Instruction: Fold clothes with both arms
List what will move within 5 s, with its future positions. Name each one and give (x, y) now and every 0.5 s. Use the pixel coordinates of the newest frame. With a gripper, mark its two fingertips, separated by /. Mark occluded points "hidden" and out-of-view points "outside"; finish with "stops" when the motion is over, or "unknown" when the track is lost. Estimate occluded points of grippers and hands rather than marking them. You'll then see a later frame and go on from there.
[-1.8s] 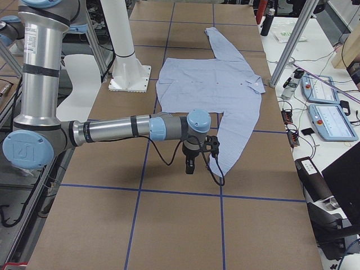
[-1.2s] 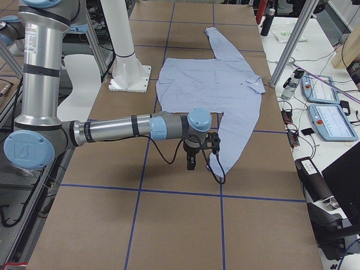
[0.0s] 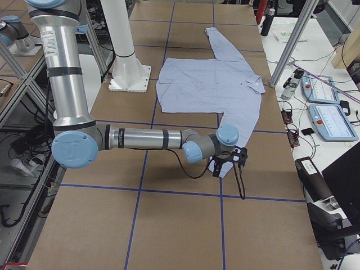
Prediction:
robot's right gripper: (219, 157)/(215, 173) (223, 160)/(221, 174) (226, 162)/(224, 175) (226, 165)/(223, 177) (224, 167)/(221, 179) (224, 168)/(222, 178) (223, 169)/(221, 178) (222, 172)/(222, 174) (230, 152)/(230, 153) (233, 113)/(233, 114) (232, 78)/(232, 79)

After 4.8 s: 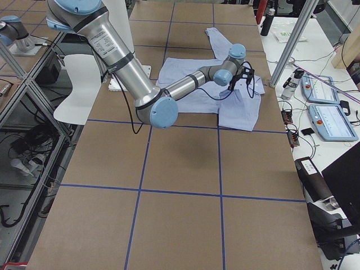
robot's left gripper: outside outside outside outside (214, 1)/(212, 5) (217, 12)/(216, 16) (216, 21)/(216, 25) (213, 26)/(214, 29) (213, 27)/(213, 31) stops
robot's right gripper: (232, 89)/(232, 90) (232, 69)/(231, 70) (231, 66)/(230, 67) (232, 58)/(228, 66) (228, 53)/(223, 64) (222, 60)/(216, 72) (218, 67)/(213, 79) (218, 69)/(212, 81) stops

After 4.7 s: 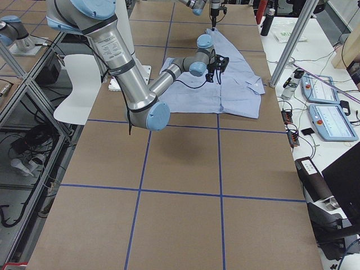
robot's left gripper: (213, 30)/(213, 31) (215, 30)/(215, 30) (219, 31)/(219, 31) (220, 50)/(220, 50) (224, 66)/(224, 66) (227, 70)/(228, 70) (225, 73)/(225, 73) (221, 74)/(225, 75) (215, 67)/(223, 67) (206, 54)/(213, 53) (204, 50)/(210, 48)
robot's right gripper: (218, 70)/(212, 82) (217, 71)/(211, 82) (216, 76)/(211, 88) (219, 95)/(215, 107) (218, 104)/(214, 117) (217, 105)/(214, 118) (217, 105)/(214, 118) (218, 105)/(214, 118) (212, 98)/(207, 110) (196, 93)/(188, 104) (178, 94)/(170, 103)

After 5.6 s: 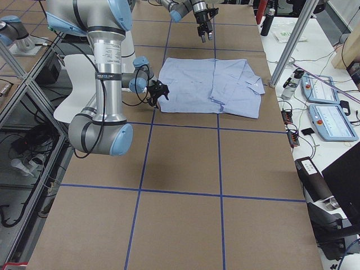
robot's left gripper: (205, 43)/(210, 41) (204, 41)/(209, 38) (203, 41)/(209, 38) (203, 40)/(209, 38) (203, 40)/(209, 37) (203, 39)/(209, 36) (193, 39)/(198, 39) (176, 42)/(180, 45) (174, 48)/(178, 52) (171, 53)/(174, 57) (169, 55)/(172, 59)
robot's right gripper: (167, 100)/(158, 108) (167, 104)/(158, 111) (167, 106)/(159, 112) (167, 107)/(159, 113) (165, 108)/(160, 112) (163, 109)/(163, 109) (161, 105)/(161, 105) stops

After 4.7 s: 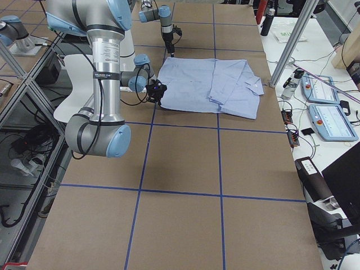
light blue shirt: (209, 87) (209, 87) (209, 87) (207, 86) (205, 84) (202, 82) (197, 79) (202, 80) (208, 80) (213, 81) (215, 81)
robot's left gripper: (170, 54)/(173, 57) (169, 56)/(172, 60) (169, 58)/(171, 61) (169, 59)/(170, 60) (169, 56)/(169, 56) (163, 50)/(163, 50) (156, 47)/(156, 47) (168, 41)/(168, 41) (187, 37)/(187, 37) (194, 35)/(194, 35) (205, 36)/(205, 36)
robot's right gripper: (160, 105)/(160, 105) (160, 105)/(160, 105) (160, 105)/(160, 105) (161, 105)/(160, 105) (161, 104)/(161, 104) (158, 101)/(158, 101) (152, 96)/(152, 96) (163, 88)/(163, 88) (183, 81)/(183, 81) (198, 83)/(198, 83) (207, 85)/(207, 85)

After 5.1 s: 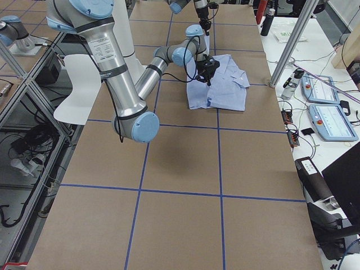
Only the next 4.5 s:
robot's left gripper: (208, 36)/(208, 36) (220, 40)/(220, 40) (225, 46)/(225, 46) (229, 49)/(229, 49) (231, 51)/(232, 51) (232, 52)/(232, 52) (234, 48)/(236, 49) (234, 42)/(236, 43) stops
robot's right gripper: (209, 86)/(209, 86) (220, 92)/(220, 92) (231, 98)/(231, 98) (237, 102)/(237, 102) (240, 105)/(240, 105) (241, 105)/(241, 105) (245, 101)/(242, 104) (226, 99)/(221, 105) (208, 100)/(202, 106) (203, 102)/(197, 108)

